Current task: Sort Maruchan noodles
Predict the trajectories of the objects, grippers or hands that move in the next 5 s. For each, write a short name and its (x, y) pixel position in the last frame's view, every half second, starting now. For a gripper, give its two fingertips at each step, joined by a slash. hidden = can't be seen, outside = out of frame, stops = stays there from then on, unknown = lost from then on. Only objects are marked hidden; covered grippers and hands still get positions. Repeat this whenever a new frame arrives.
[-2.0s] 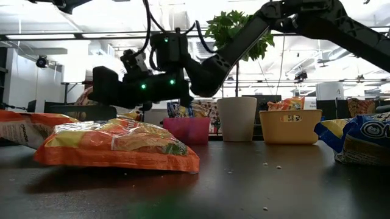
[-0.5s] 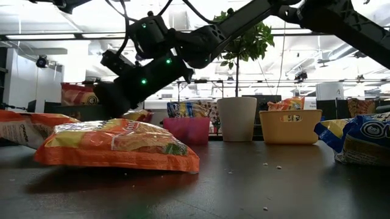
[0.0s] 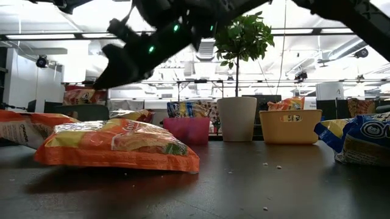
orange ramen packet: (117, 147) (117, 147) (117, 147) (117, 147) (133, 137) (161, 137) (192, 139) (222, 140) stops
left gripper: outside (114, 13)/(113, 11) (122, 9)/(121, 7) (137, 1)/(135, 0) (141, 6)/(139, 4) (149, 10)/(148, 8) (165, 47)/(166, 44) (181, 83)/(183, 80) (197, 122)/(199, 119) (198, 131)/(200, 128) (200, 137)/(204, 134)
right gripper: (93, 89)/(96, 85) (140, 77)/(130, 71) (126, 88)/(113, 73) (136, 116)/(138, 114) (143, 126)/(141, 122) (178, 127)/(175, 123) (220, 120)/(217, 117) (261, 113)/(259, 111) (260, 100)/(263, 103) (257, 117)/(274, 127) (241, 117)/(263, 132)

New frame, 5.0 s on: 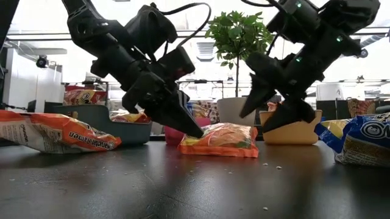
orange ramen packet: (219, 141) (220, 138) (220, 135) (223, 123) (241, 80) (268, 73) (284, 98) (282, 112) (283, 118) (284, 118) (286, 119)
left gripper: (200, 137)/(204, 134) (197, 135)/(200, 132) (194, 133)/(197, 130) (188, 114)/(191, 111) (168, 37)/(170, 36) (155, 0)/(156, 0) outside (145, 7)/(144, 4) (145, 8)/(144, 5) stops
right gripper: (241, 117)/(263, 132) (231, 120)/(253, 133) (221, 122)/(243, 133) (214, 113)/(235, 124) (232, 71)/(246, 79) (263, 67)/(272, 70) (278, 95)/(284, 94) (275, 109)/(281, 108) (275, 113)/(280, 111) (274, 103)/(279, 101) (274, 94)/(278, 91)

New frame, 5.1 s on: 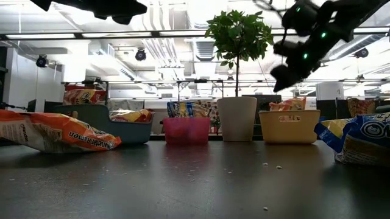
orange ramen packet: (49, 132) (49, 132) (49, 132) (49, 132) (49, 132) (49, 133) (62, 133) (119, 122) (163, 128) (183, 132) (197, 136)
left gripper: (147, 10)/(146, 8) (137, 35)/(144, 33) (111, 64)/(123, 51) (33, 83)/(44, 85) (17, 105)/(51, 106) (24, 127)/(54, 122) (43, 126)/(58, 121) (129, 104)/(133, 101) (163, 101)/(166, 99) (159, 118)/(162, 116) (208, 95)/(211, 92)
right gripper: (274, 92)/(278, 89) (262, 63)/(266, 68) (258, 49)/(260, 58) (250, 54)/(253, 60) (249, 55)/(250, 61) (249, 54)/(251, 60) (249, 52)/(250, 58) (248, 52)/(250, 58) (248, 54)/(250, 60) (244, 64)/(246, 70) (246, 56)/(248, 62)

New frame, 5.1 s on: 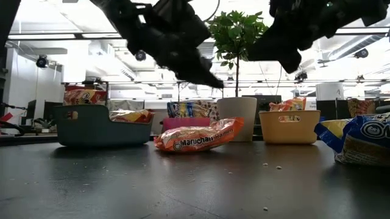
orange ramen packet: (200, 136) (200, 136) (200, 136) (200, 137) (199, 138) (197, 135) (202, 130) (218, 129) (223, 136) stops
left gripper: (222, 88)/(224, 85) (164, 125)/(169, 122) (164, 136)/(168, 134) (162, 144)/(165, 141) (165, 142)/(168, 140) (164, 139)/(168, 136) (162, 120)/(166, 117) (166, 83)/(169, 80) (174, 94)/(177, 91) (183, 133)/(186, 130) (188, 149)/(192, 146)
right gripper: (246, 54)/(249, 60) (248, 66)/(252, 76) (232, 87)/(245, 104) (213, 108)/(232, 123) (209, 128)/(228, 143) (205, 124)/(223, 136) (211, 118)/(226, 124) (234, 101)/(242, 103) (249, 96)/(255, 99) (247, 103)/(261, 113) (235, 110)/(254, 122)

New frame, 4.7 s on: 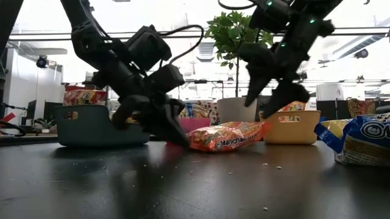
orange ramen packet: (225, 136) (224, 134) (223, 132) (218, 119) (239, 95) (279, 64) (288, 96) (284, 112) (279, 113) (279, 110) (279, 109)
left gripper: (186, 148)/(190, 145) (190, 150)/(193, 147) (193, 152)/(196, 149) (187, 151)/(190, 148) (180, 118)/(183, 115) (173, 64)/(175, 60) (171, 66)/(173, 62) stops
right gripper: (246, 106)/(263, 118) (228, 113)/(248, 124) (210, 119)/(233, 130) (207, 112)/(228, 122) (234, 93)/(248, 100) (277, 70)/(283, 69) (289, 95)/(292, 92) (285, 114)/(287, 111) (280, 112)/(282, 109) (278, 101)/(280, 98) (276, 88)/(278, 86)

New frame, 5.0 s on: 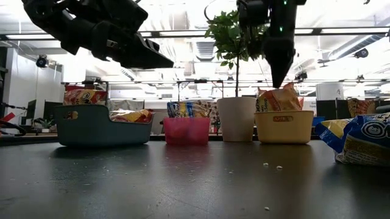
blue ramen packet: (369, 139) (369, 139) (368, 139) (358, 139) (321, 139) (280, 139) (239, 139) (214, 139) stops
left gripper: (172, 68)/(174, 64) (165, 45)/(166, 41) (160, 30)/(161, 26) (161, 31)/(162, 28) (164, 36)/(165, 32) (164, 52)/(166, 48) (164, 67)/(167, 63) (168, 86)/(171, 83) (171, 108)/(174, 104) (177, 124)/(180, 120) (182, 128)/(186, 124)
right gripper: (276, 88)/(278, 86) (305, 77)/(307, 74) (324, 69)/(327, 66) outside (255, 93)/(253, 90) (245, 100)/(243, 97) (235, 106)/(232, 103) (240, 112)/(237, 109) (248, 110)/(246, 107) (243, 113)/(239, 106) (236, 118)/(229, 106)

